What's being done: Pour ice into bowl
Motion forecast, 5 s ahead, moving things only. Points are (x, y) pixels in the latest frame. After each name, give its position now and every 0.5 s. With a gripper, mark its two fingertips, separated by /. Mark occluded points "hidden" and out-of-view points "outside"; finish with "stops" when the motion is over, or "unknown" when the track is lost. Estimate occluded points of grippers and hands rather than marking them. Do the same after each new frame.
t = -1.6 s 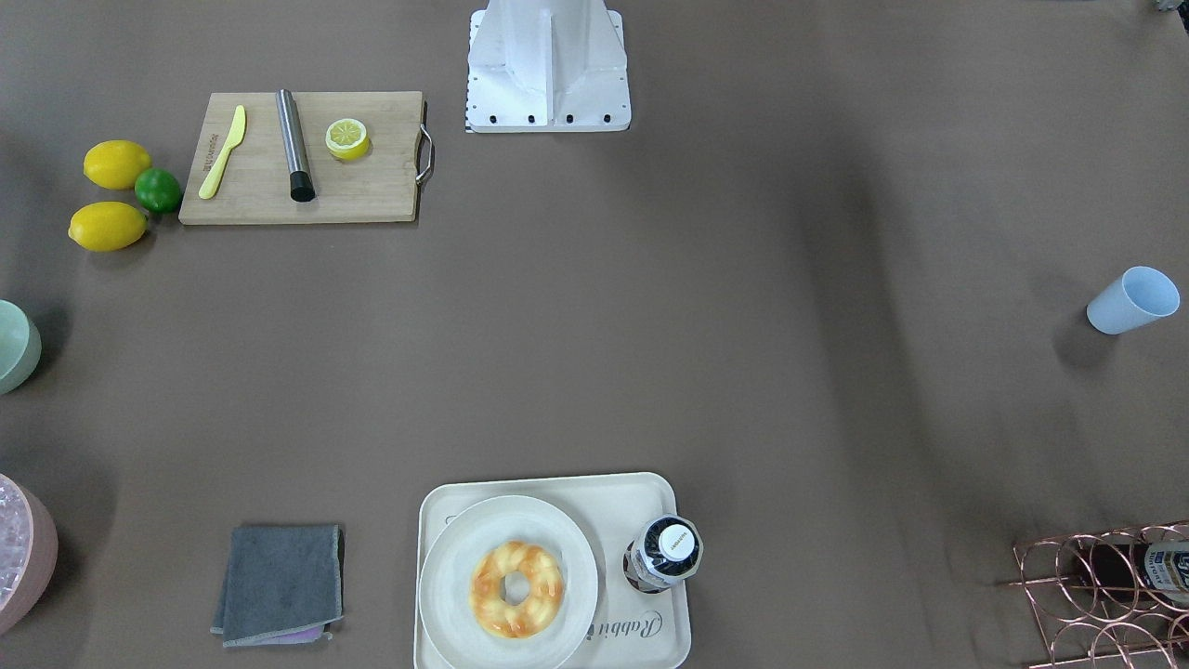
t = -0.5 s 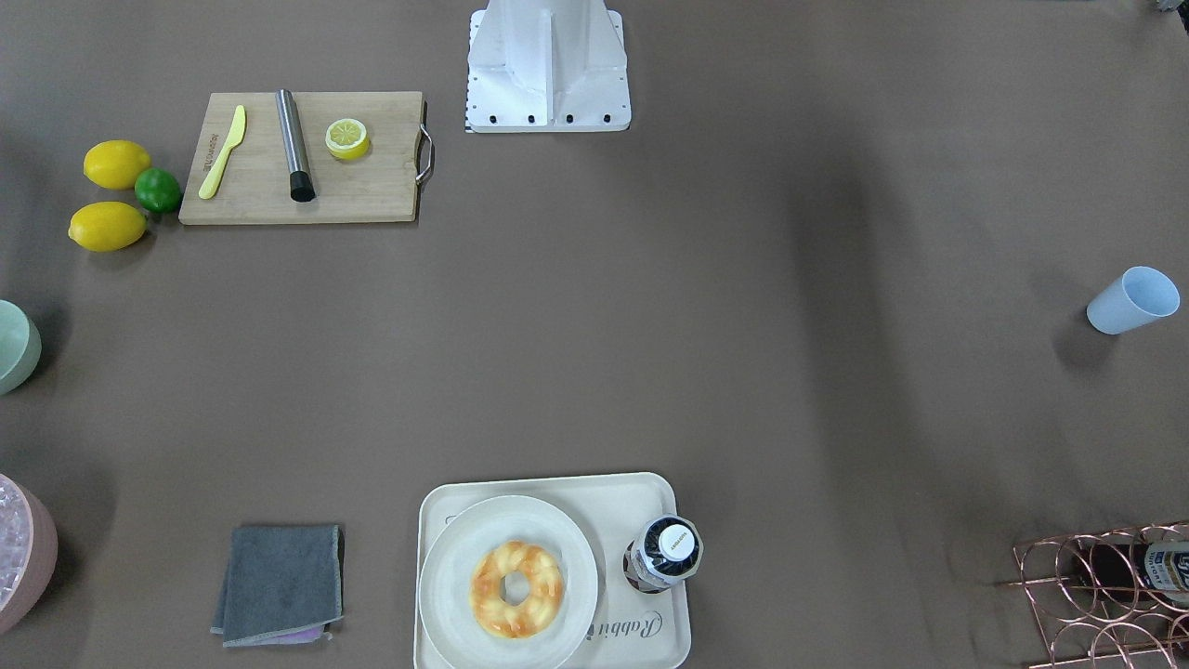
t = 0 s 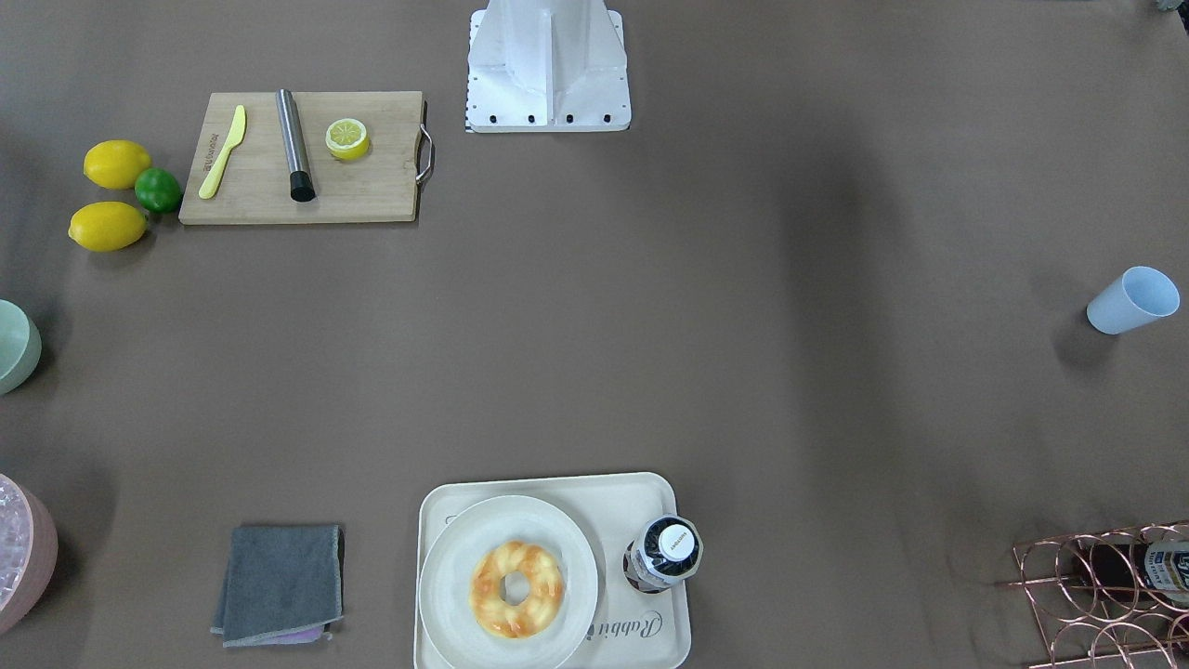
green bowl: (4, 346) (4, 346) (4, 346) (4, 346) (4, 346) (4, 346) (9, 356) (19, 366) (79, 362) (157, 357) (308, 351)
robot's left gripper: outside outside outside outside outside (1173, 227)/(1179, 286) (1133, 249)/(1138, 310) (1116, 258)/(1121, 319) (1114, 268)/(1122, 327) (1103, 278)/(1113, 337) (1099, 276)/(1109, 334)
robot's right gripper: outside outside outside outside outside outside outside outside (5, 373)/(1, 373) (105, 363)/(100, 363) (265, 361)/(261, 361)

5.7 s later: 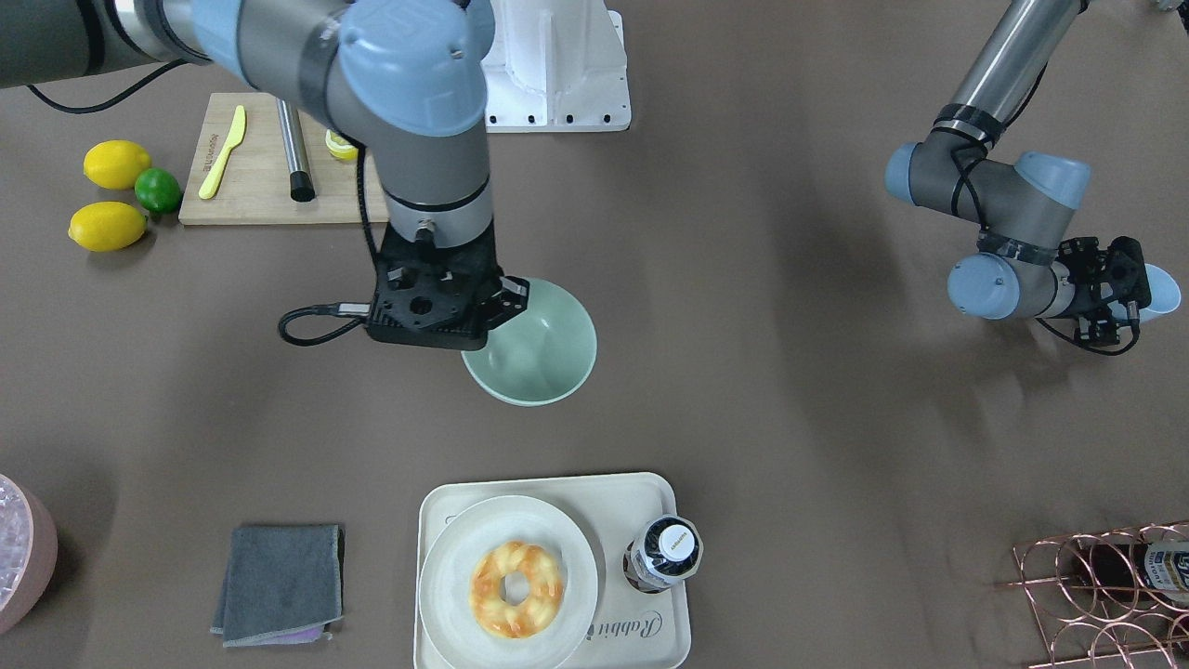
green bowl: (529, 342) (647, 305) (721, 283) (722, 286) (713, 290) stops
light blue cup: (1137, 297) (1140, 294) (1145, 290) (1147, 289) (1136, 296) (1103, 314) (1069, 325) (1005, 297) (894, 268) (816, 281) (739, 294)
robot's left gripper: (1111, 263)/(1122, 321) (1120, 265)/(1131, 322) (1132, 265)/(1144, 319) (1138, 270)/(1147, 312) (1131, 278)/(1140, 320) (1101, 308)/(1109, 352) (1061, 315)/(1066, 362) (966, 288)/(962, 336) (854, 263)/(841, 308) (781, 270)/(768, 310) (719, 295)/(709, 331)
robot's right gripper: (509, 328)/(505, 328) (627, 305)/(623, 304) (673, 280)/(669, 280) (672, 296)/(668, 296) (669, 298)/(664, 299) (693, 298)/(634, 303) (612, 321)/(530, 339) (321, 374)/(230, 406) (42, 370)/outside outside outside

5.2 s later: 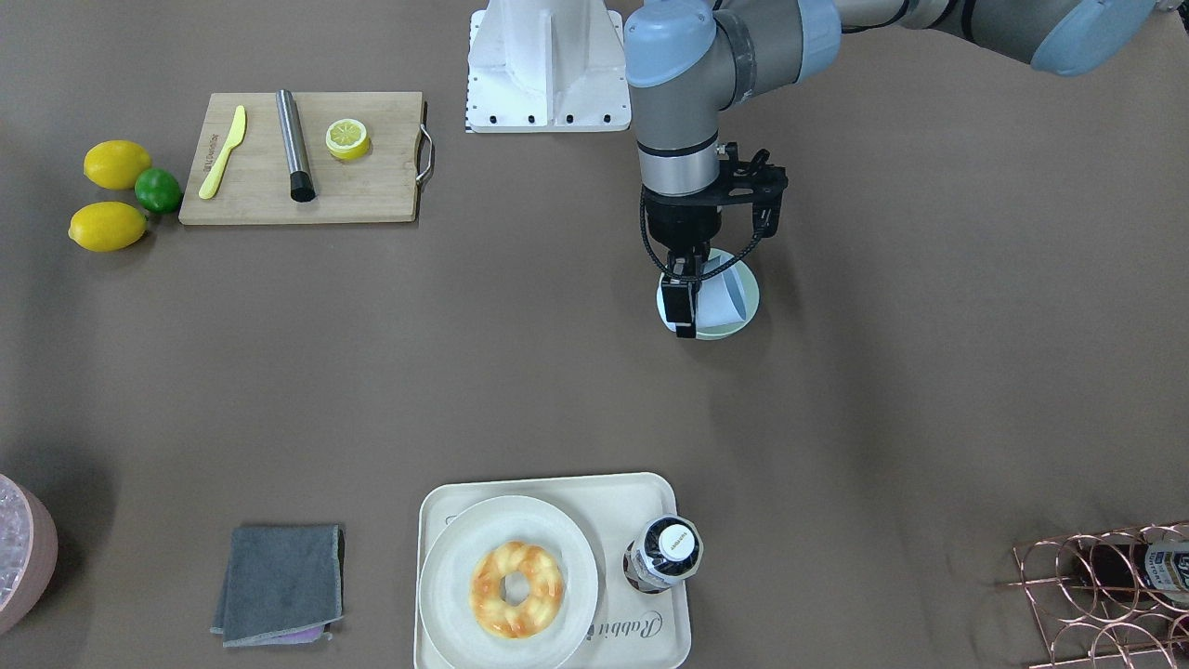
light blue cup: (708, 299) (663, 292) (679, 297) (698, 303) (686, 299) (673, 296) (684, 299) (696, 302) (750, 316) (814, 331) (878, 347)
robot's left gripper: (694, 299)/(684, 334) (650, 290)/(645, 324) (665, 295)/(666, 329) (676, 301)/(685, 335) (665, 301)/(680, 333) (649, 297)/(669, 327) (666, 305)/(692, 332) (678, 311)/(708, 337) (677, 313)/(710, 336) (736, 337)/(770, 367) (889, 349)/(923, 386)

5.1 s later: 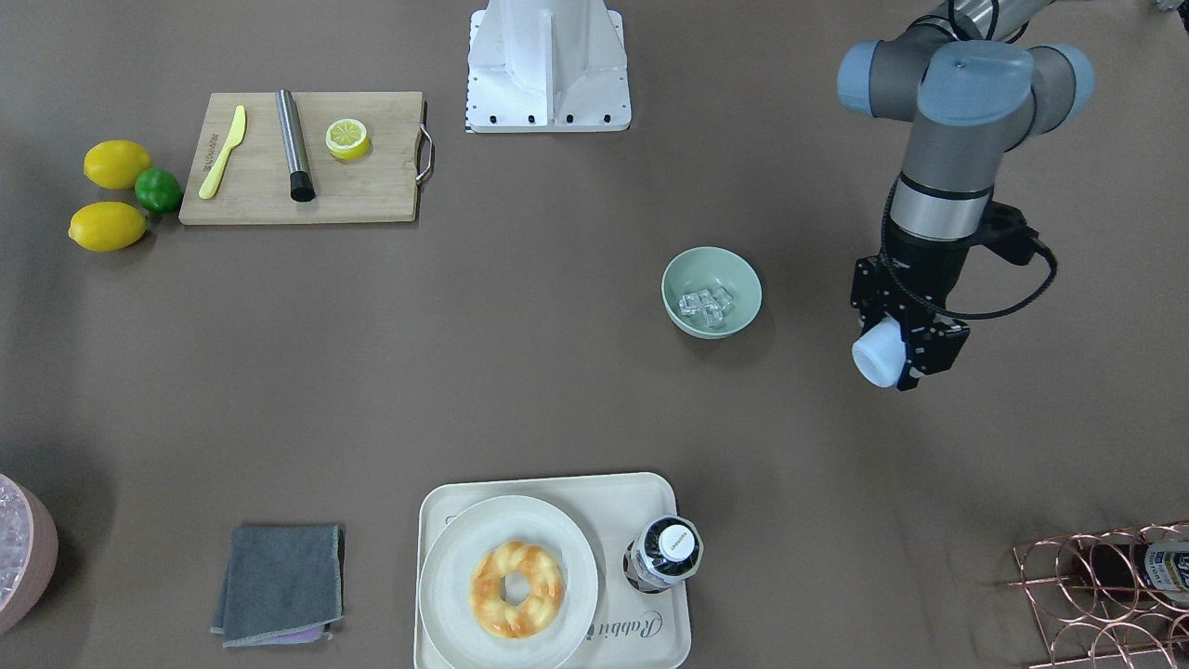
light blue cup: (886, 349) (1057, 320) (1134, 296) (1155, 280) (1156, 274) (1153, 272) (1149, 269) (1143, 268) (1134, 266) (1125, 263) (1122, 262)
robot's left gripper: (917, 348)/(951, 385) (1077, 301)/(1103, 344) (1136, 271)/(1153, 316) (1140, 269)/(1145, 313) (1144, 258)/(1145, 301) (1146, 250)/(1146, 293) (1143, 248)/(1144, 291) (1138, 243)/(1138, 300) (1131, 246)/(1130, 304) (1098, 226)/(1095, 284) (1064, 196)/(1058, 256)
robot's right gripper: outside outside outside outside (252, 384)/(170, 381) (489, 347)/(414, 345) (619, 329)/(548, 326) (675, 309)/(608, 309) (700, 288)/(636, 291) (698, 298)/(640, 301) (679, 299)/(668, 300)

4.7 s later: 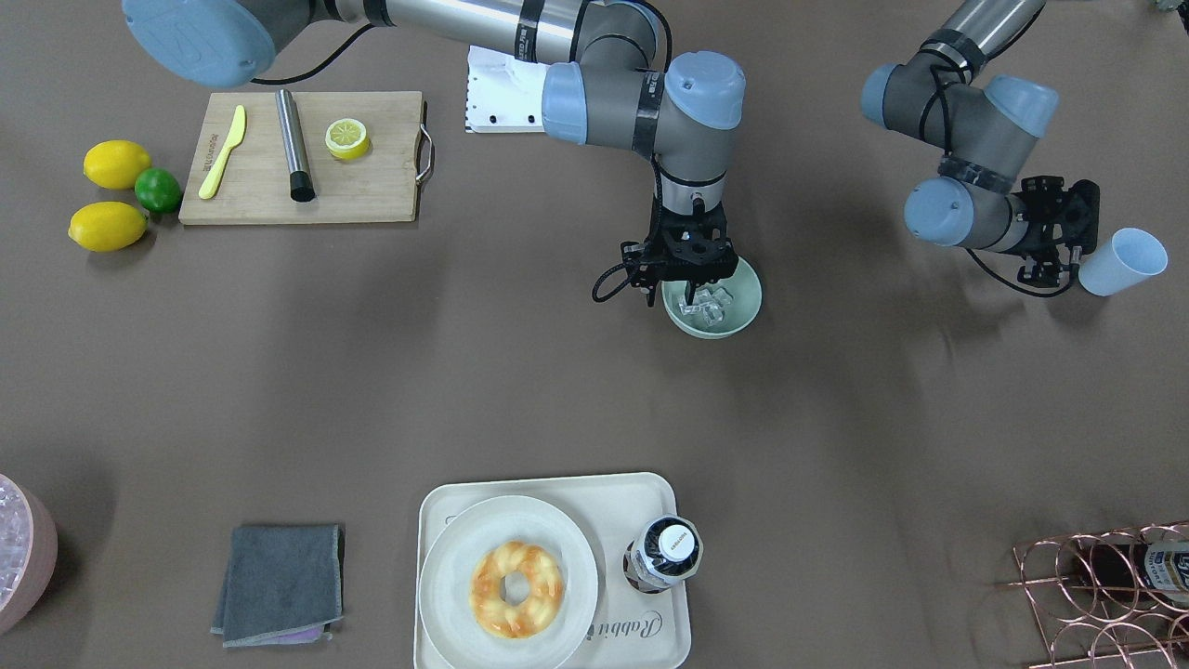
green bowl: (710, 294) (717, 296) (724, 299) (654, 329) (523, 353) (377, 362) (225, 359) (73, 355) (1, 352) stops
clear ice cubes: (704, 305) (709, 307) (715, 308) (649, 339) (525, 362) (381, 371) (227, 366) (74, 361) hidden hidden hidden
robot's left gripper: (1082, 217)/(1079, 275) (1067, 192)/(1059, 254) (1153, 198)/(1137, 267) outside outside outside outside outside outside outside outside
robot's right gripper: (694, 299)/(645, 302) (676, 298)/(673, 299) (675, 305)/(672, 306) (611, 341)/(608, 341) (440, 378)/(436, 380) (210, 397)/(206, 398) (22, 388)/(18, 390) outside outside outside outside

